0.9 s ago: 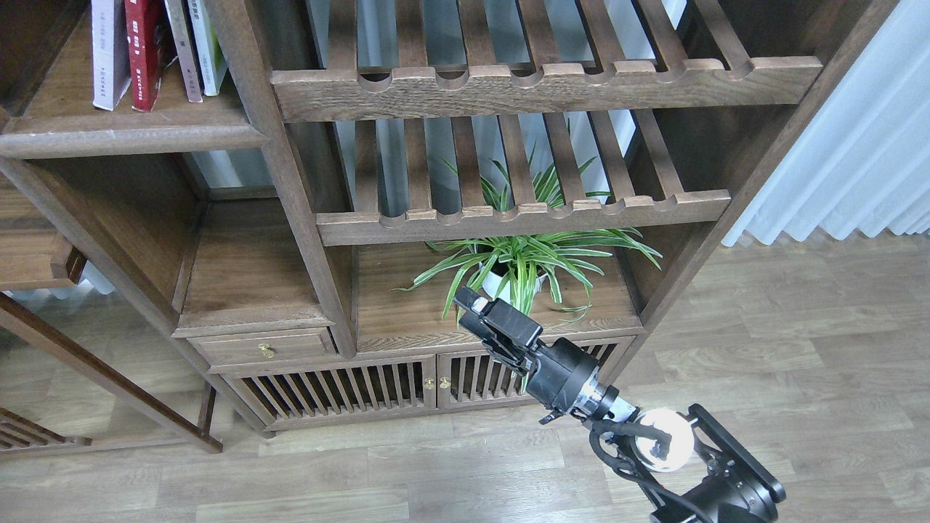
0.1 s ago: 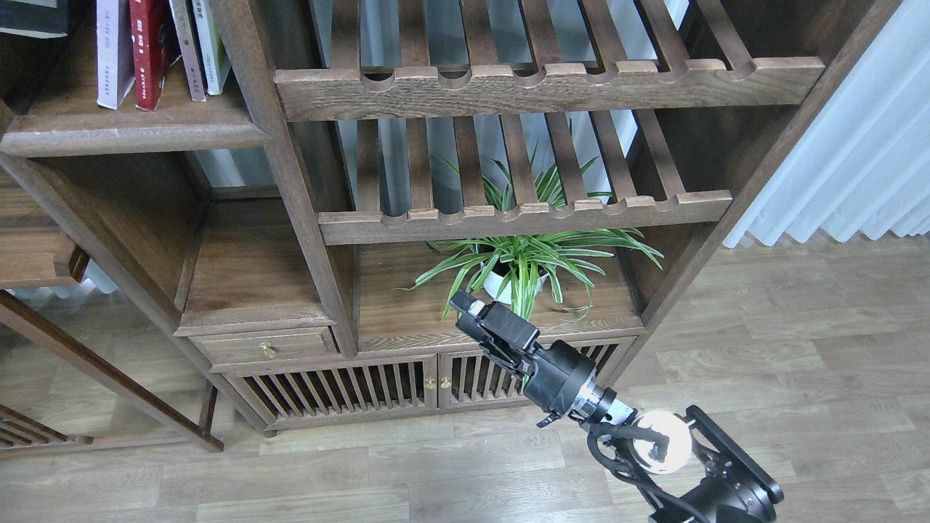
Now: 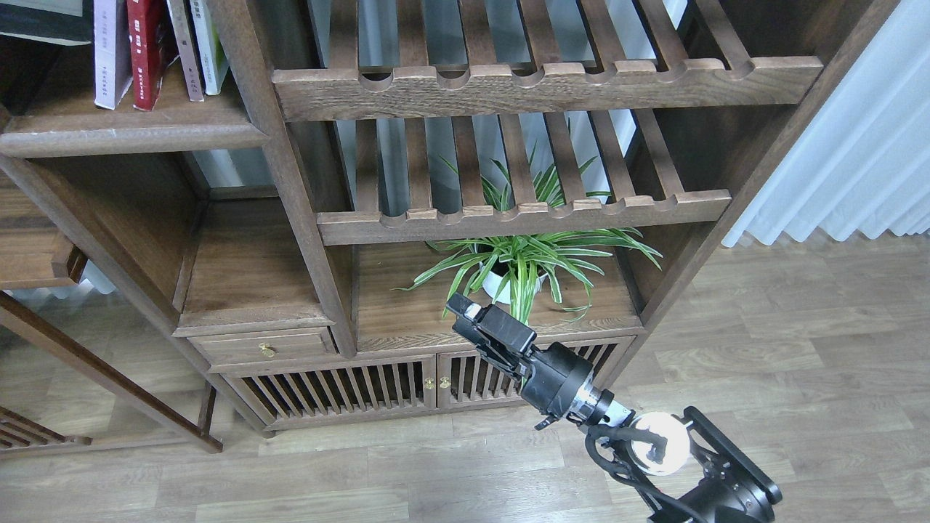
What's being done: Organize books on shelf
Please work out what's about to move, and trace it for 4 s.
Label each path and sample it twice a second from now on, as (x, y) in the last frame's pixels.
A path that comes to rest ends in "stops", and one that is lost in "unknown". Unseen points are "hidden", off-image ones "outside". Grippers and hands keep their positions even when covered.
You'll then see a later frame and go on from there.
dark-covered book: (41, 17) (45, 14) (47, 12) (51, 18) (69, 45) (62, 55) stops

